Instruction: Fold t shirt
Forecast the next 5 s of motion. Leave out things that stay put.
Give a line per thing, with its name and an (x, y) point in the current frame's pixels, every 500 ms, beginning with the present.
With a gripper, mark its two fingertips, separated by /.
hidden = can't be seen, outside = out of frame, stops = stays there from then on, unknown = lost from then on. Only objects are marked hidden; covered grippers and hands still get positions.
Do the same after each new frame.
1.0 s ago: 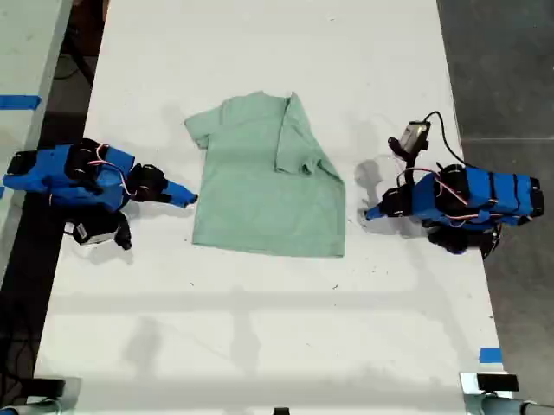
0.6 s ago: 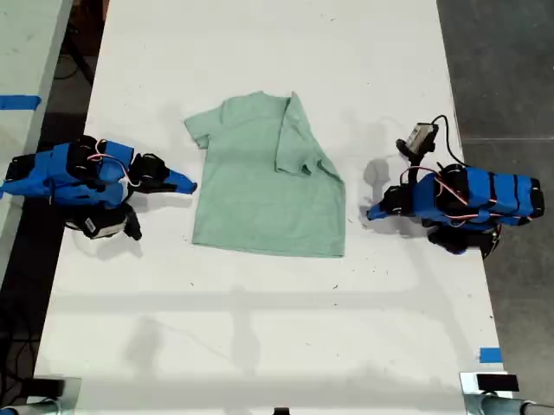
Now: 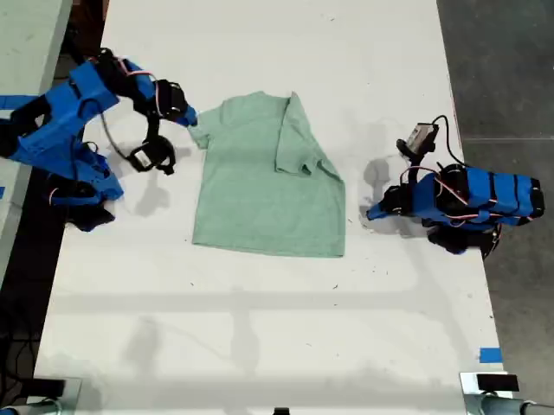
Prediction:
robot's left gripper: (194, 120)/(196, 120) (187, 116)/(199, 116) (191, 123)/(192, 123) (222, 110)/(222, 110) (259, 151)/(270, 153) (214, 103)/(215, 103) (192, 195)/(192, 195) (192, 200)/(192, 200) stops

